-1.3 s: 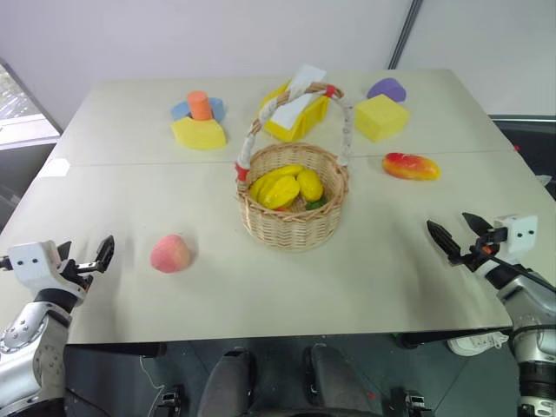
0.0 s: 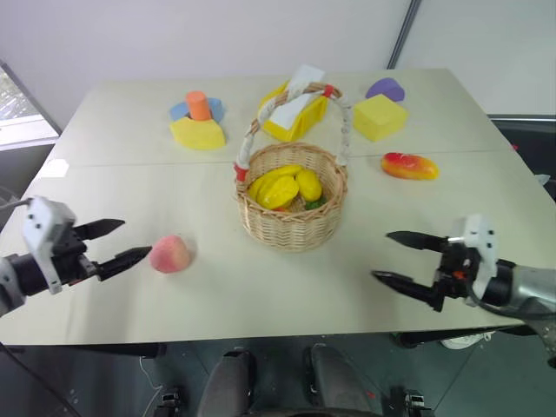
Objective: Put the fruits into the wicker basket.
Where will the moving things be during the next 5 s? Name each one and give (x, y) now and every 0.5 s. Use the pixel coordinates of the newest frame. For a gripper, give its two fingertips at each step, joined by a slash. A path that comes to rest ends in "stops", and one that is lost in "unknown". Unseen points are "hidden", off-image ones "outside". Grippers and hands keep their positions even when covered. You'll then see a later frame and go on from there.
pink peach: (170, 254) (168, 254) (165, 254) (191, 226) (246, 215) (300, 204) (311, 202) stops
red-yellow mango: (411, 167) (411, 167) (411, 167) (411, 167) (411, 167) (411, 167) (411, 167) (413, 166) (391, 178) (329, 177) (288, 180)
left gripper: (125, 222)/(152, 248) (149, 230)/(171, 254) (162, 233)/(180, 252) (185, 204)/(208, 225) (229, 188)/(253, 218) (274, 173)/(298, 210) (276, 179)/(300, 218) (283, 181)/(306, 223) (251, 176)/(273, 215) (227, 176)/(249, 213) (231, 176)/(255, 213)
right gripper: (386, 235)/(371, 273) (340, 230)/(331, 280) (317, 225)/(309, 279) (328, 211)/(317, 260) (374, 187)/(356, 223) (420, 164)/(394, 185) (423, 150)/(401, 175) (420, 153)/(403, 175) (400, 167)/(387, 190) (339, 163)/(329, 192) (338, 149)/(318, 176)

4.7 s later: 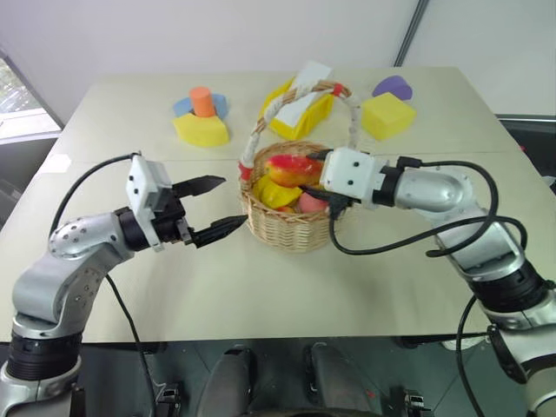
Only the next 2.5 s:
pink peach: (311, 202) (311, 202) (319, 199) (331, 194) (444, 175) (447, 176)
red-yellow mango: (298, 171) (282, 186) (288, 186) (301, 181) (443, 151) (448, 152)
wicker basket: (293, 186) (293, 186) (301, 182) (314, 175) (454, 152) (461, 155)
left gripper: (226, 179)/(248, 215) (235, 175)/(259, 212) (243, 174)/(266, 211) (242, 173)/(266, 209) (255, 167)/(278, 203) (232, 169)/(256, 199)
right gripper: (306, 155)/(298, 186) (359, 144)/(332, 170) (371, 140)/(347, 152) (375, 136)/(363, 138) (513, 142)/(502, 155) (527, 136)/(519, 146)

